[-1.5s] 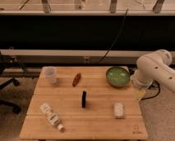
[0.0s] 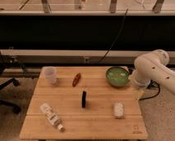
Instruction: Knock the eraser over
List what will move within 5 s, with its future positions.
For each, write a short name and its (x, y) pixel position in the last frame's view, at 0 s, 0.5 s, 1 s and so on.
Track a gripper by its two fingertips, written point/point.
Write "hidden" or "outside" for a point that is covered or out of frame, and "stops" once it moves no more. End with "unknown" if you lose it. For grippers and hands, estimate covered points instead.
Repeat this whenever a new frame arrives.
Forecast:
robot's right gripper: (135, 103)/(129, 83) (132, 103)/(126, 83) (130, 102)/(123, 83) (127, 102)/(120, 83) (124, 101)/(116, 83) (121, 101)/(114, 82) (117, 101)/(110, 83) (113, 101)/(106, 84) (108, 101)/(102, 86) (104, 99)/(100, 89) (98, 96)/(97, 93)

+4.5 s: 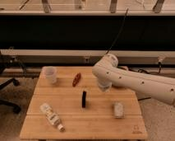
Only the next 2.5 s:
black eraser with orange label: (84, 100) (84, 100) (84, 100) (84, 100) (83, 100) (77, 101)
robot's right gripper: (104, 99)/(100, 89) (98, 96)/(97, 93) (95, 97)/(94, 94) (92, 98)/(91, 96) (89, 99)/(88, 96) (87, 100)/(86, 97)

